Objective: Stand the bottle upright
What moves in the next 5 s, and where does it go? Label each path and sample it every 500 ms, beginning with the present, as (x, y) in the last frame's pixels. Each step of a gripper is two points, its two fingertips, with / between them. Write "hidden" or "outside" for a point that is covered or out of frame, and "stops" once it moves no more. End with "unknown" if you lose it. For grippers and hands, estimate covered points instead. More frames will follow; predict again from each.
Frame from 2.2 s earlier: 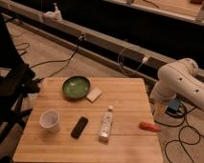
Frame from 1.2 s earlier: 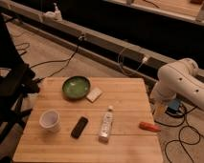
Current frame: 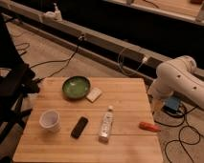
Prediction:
robot's right gripper: (154, 112)/(150, 93) (140, 110)/(133, 93) (126, 110)/(118, 94) (120, 111)/(110, 97) (122, 111)/(111, 98) (124, 109)/(112, 97) (124, 109)/(111, 98) (120, 110)/(108, 99) (116, 114)/(103, 105) (117, 117)/(104, 108) (118, 117)/(104, 108)

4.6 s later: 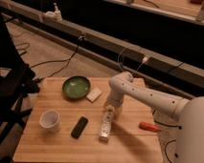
clear plastic bottle: (106, 126) (106, 126) (103, 125) (109, 116) (115, 103) (118, 95) (118, 93) (119, 92) (122, 89) (120, 88) (118, 88)
robot's right gripper: (118, 117)/(104, 108) (118, 117)/(105, 108) (113, 112)/(110, 111) (118, 106)/(117, 106) (127, 92)/(126, 91) (130, 84)/(129, 83) (130, 84)/(129, 83) (130, 83)/(129, 82) (133, 80)/(132, 79) (132, 79)/(131, 79) (130, 80)/(129, 79)

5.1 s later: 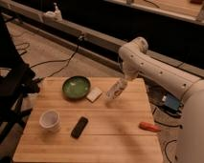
clear plastic bottle: (117, 88) (118, 88) (119, 88) (119, 86) (118, 86) (116, 86) (117, 85) (115, 85) (115, 85) (119, 83) (124, 84)
robot's right gripper: (130, 80)/(129, 79) (131, 80)/(130, 79) (132, 80)/(131, 79) (133, 77)/(132, 76) (129, 74)/(128, 73) (125, 74)/(124, 74) (126, 73)/(125, 72) (122, 71)/(121, 71) (121, 71)/(120, 71) (124, 68)/(123, 68) (127, 69)/(126, 69)

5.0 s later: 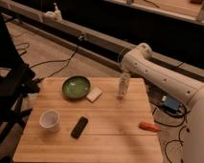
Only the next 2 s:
clear plastic bottle: (124, 84) (124, 82) (123, 84) (122, 84) (119, 84)
robot's right gripper: (127, 69)/(126, 69) (127, 69)/(126, 69) (131, 71)/(122, 70) (135, 72)/(116, 69) (133, 73)/(114, 71)

